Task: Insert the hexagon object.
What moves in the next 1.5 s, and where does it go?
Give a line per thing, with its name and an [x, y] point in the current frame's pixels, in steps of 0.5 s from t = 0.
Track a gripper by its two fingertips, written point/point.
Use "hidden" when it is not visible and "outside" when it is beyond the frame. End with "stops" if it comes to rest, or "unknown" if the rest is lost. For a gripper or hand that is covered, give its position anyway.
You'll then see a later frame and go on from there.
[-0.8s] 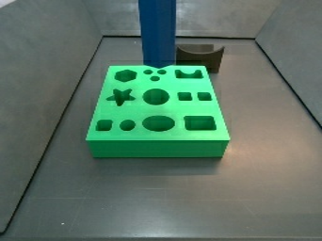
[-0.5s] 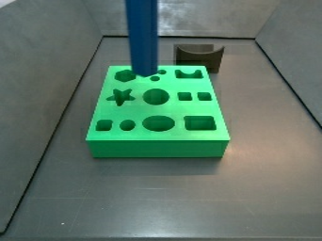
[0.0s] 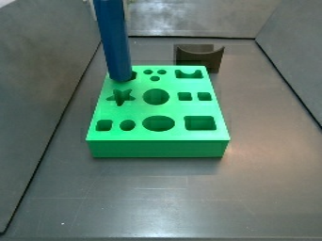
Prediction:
blue hexagonal peg: [114, 36] [121, 38] [119, 42] [115, 52]
robot gripper: [96, 20]/[127, 20] [104, 21]/[133, 21] [102, 27]/[131, 27] [100, 42]/[128, 40]

